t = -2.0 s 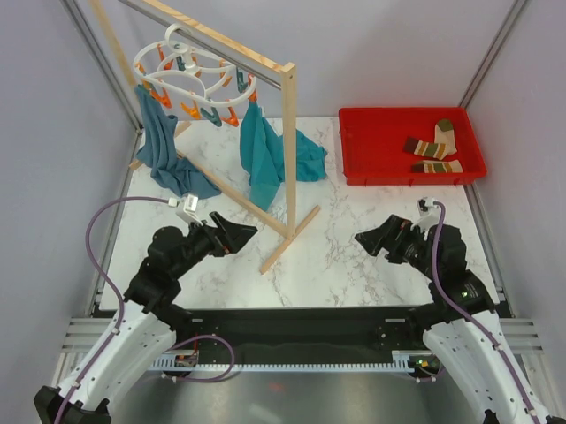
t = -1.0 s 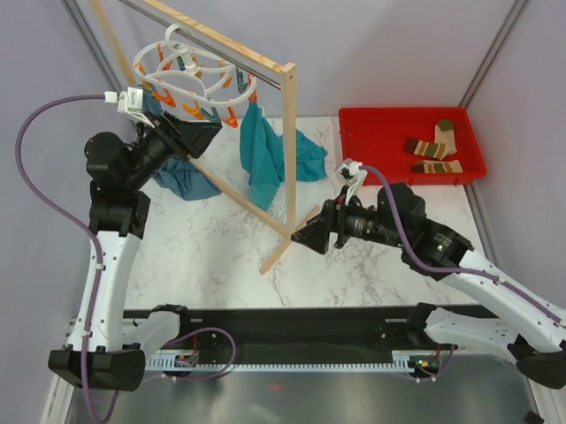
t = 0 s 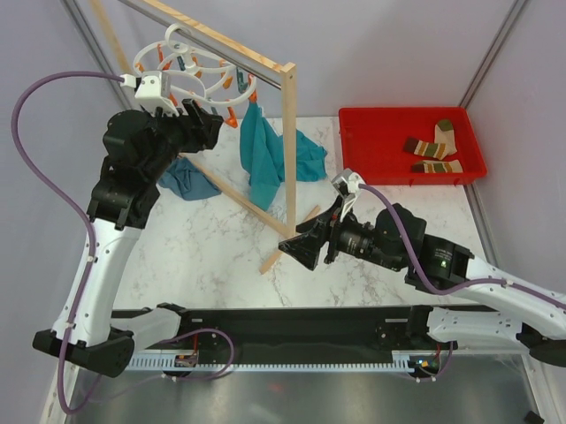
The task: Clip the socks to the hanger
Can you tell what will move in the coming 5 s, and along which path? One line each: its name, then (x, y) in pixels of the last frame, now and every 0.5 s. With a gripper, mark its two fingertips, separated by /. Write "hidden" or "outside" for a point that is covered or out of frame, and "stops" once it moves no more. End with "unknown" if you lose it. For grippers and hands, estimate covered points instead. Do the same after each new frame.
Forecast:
robot's left gripper: (196, 117)/(220, 116) (195, 113)/(218, 112) (201, 108)/(220, 107) (207, 104)/(207, 104) (202, 111)/(212, 110) (198, 119)/(212, 119) (204, 113)/(220, 114) (205, 104)/(222, 105) (209, 109)/(227, 110) (209, 104)/(225, 104) (213, 104)/(220, 104)
robot's right gripper: (279, 243)/(296, 227) (284, 241)/(300, 224) (284, 241)/(301, 224) (288, 238)/(306, 223) (332, 211)/(357, 203) (313, 224)/(337, 211) (318, 224)/(341, 211) (316, 226)/(339, 213) (318, 226)/(341, 212) (316, 227)/(338, 214) (313, 228)/(336, 214)

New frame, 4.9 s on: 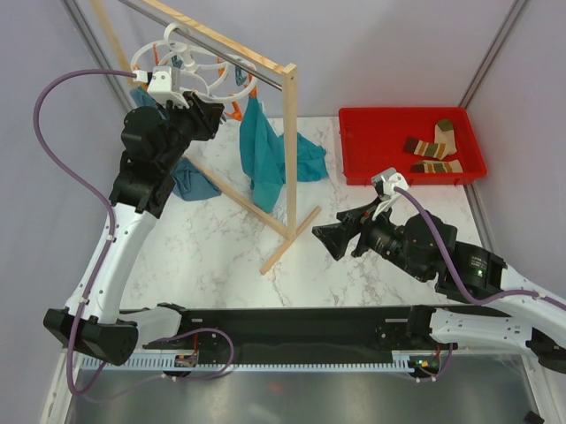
robot's left gripper: (213, 104)/(221, 104) (214, 105)/(221, 105) (205, 105)/(221, 106) (205, 108)/(223, 106) (183, 119)/(199, 118) (174, 124)/(187, 120) (190, 116)/(207, 111) (182, 107)/(199, 100) (186, 103)/(202, 97) (190, 101)/(199, 98) (192, 103)/(199, 100)

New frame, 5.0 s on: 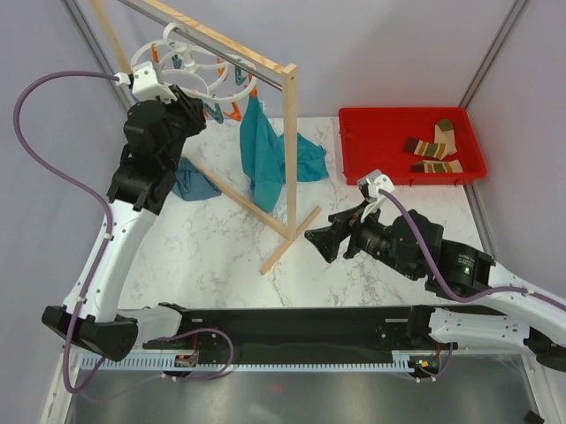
robot's left gripper: (192, 102)/(199, 100) (193, 109)/(200, 108) (195, 121)/(195, 121) (161, 120)/(183, 115) (157, 112)/(168, 105) (176, 124)/(185, 124) (175, 117)/(185, 117) (189, 116)/(201, 125) (190, 108)/(198, 110) (184, 112)/(192, 109) (191, 126)/(207, 118)
robot's right gripper: (306, 232)/(328, 217) (286, 224)/(306, 207) (218, 191)/(241, 176) (219, 169)/(243, 158) (211, 152)/(231, 148) (209, 148)/(230, 145) (203, 157)/(222, 152) (223, 161)/(241, 155) (229, 161)/(250, 156) (224, 166)/(246, 159) (294, 177)/(317, 171)

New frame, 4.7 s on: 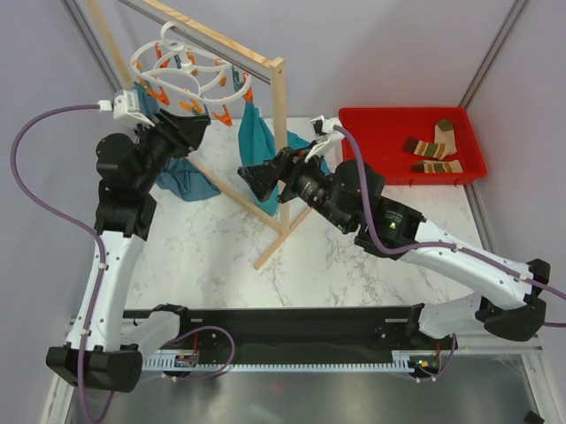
robot's left gripper: (193, 119)/(204, 115) (198, 126)/(216, 117) (197, 119)/(216, 111) (175, 124)/(192, 117) (188, 126)/(206, 119) (194, 117)/(212, 110) (194, 112)/(213, 104) (197, 111)/(216, 103) (193, 111)/(212, 103) (197, 105)/(204, 102) (204, 103)/(204, 103)
robot's right gripper: (241, 168)/(264, 161) (328, 179)/(349, 172) (403, 193)/(420, 187) (400, 202)/(420, 196) (409, 203)/(427, 197) (413, 203)/(431, 197) (414, 203)/(433, 197) stops

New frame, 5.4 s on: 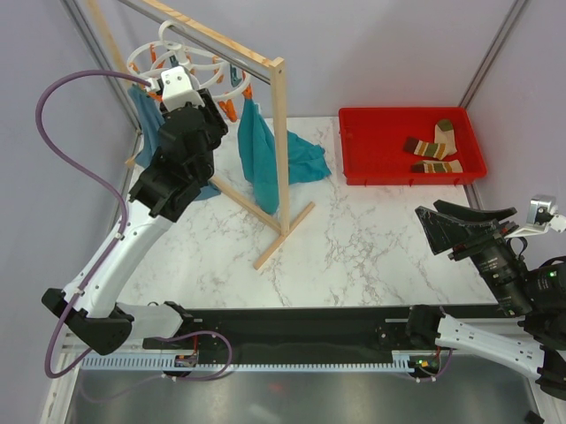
robot's left gripper: (195, 110)/(213, 104) (189, 107)/(204, 103) (204, 98)/(204, 98) (192, 110)/(210, 105) (188, 111)/(205, 108) (188, 108)/(201, 105) (195, 108)/(207, 106) (193, 118)/(204, 112) (218, 116)/(233, 109) (216, 112)/(240, 104) (208, 113)/(232, 105)
robot's right gripper: (417, 205)/(434, 199) (415, 206)/(433, 199) (405, 205)/(423, 199) (403, 208)/(421, 201) (401, 209)/(418, 202) (393, 210)/(411, 203) (386, 210)/(405, 202) (384, 211)/(402, 203) (388, 211)/(406, 203) stops

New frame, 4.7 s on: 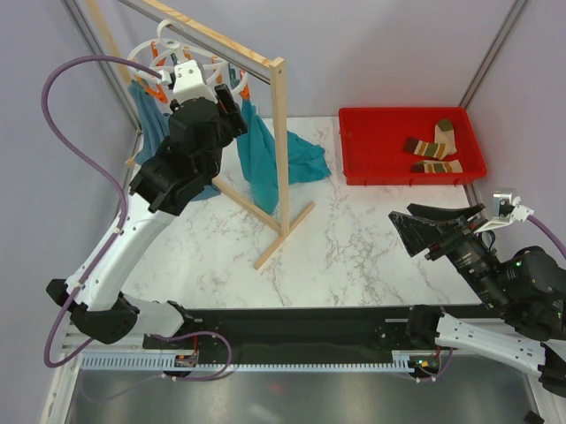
robot's left gripper: (212, 113)/(236, 105) (205, 111)/(230, 103) (211, 111)/(234, 102) (210, 106)/(232, 98) (211, 109)/(233, 101) (208, 106)/(227, 99) (208, 104)/(219, 101) (212, 107)/(221, 104) (210, 108)/(219, 106) (202, 111)/(210, 108) (194, 113)/(202, 110)
robot's right gripper: (390, 211)/(407, 203) (390, 211)/(408, 203) (393, 211)/(410, 204) (393, 212)/(410, 204) (392, 211)/(409, 204) (392, 211)/(409, 204) (391, 212)/(409, 204) (361, 211)/(383, 206) (255, 204)/(273, 185) (208, 182)/(226, 170) (198, 144)/(215, 137)

